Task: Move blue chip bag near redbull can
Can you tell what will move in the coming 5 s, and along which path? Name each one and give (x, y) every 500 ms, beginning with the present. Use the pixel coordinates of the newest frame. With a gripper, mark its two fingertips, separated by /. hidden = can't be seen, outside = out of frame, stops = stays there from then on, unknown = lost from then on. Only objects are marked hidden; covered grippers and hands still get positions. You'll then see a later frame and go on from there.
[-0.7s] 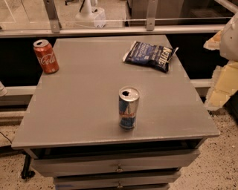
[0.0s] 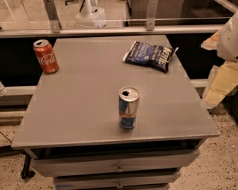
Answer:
blue chip bag: (150, 56) (150, 56) (150, 56) (150, 56) (150, 56) (150, 55) (151, 53) (152, 51) (154, 51) (155, 56) (155, 63)
robot gripper with yellow fingers: (205, 105)/(202, 45) (180, 96)/(181, 45) (166, 86)/(170, 46) (157, 76)/(164, 47) (149, 65)/(158, 48) (150, 61)/(157, 49) (152, 57)/(156, 50) (154, 53)/(156, 50) (155, 53)/(157, 50) (156, 58)/(159, 54) (156, 65)/(159, 61)

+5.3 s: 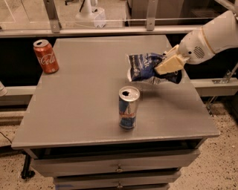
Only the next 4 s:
blue chip bag: (155, 69) (158, 75) (160, 82) (162, 88) (161, 91) (164, 90) (166, 88) stops
robot gripper with yellow fingers: (156, 70)/(159, 65) (159, 77)/(162, 72) (161, 84)/(164, 78) (163, 89)/(165, 83) (163, 93)/(165, 86) (162, 104)/(168, 78) (169, 105)/(176, 71) (181, 97)/(190, 61) (200, 79)/(209, 43)

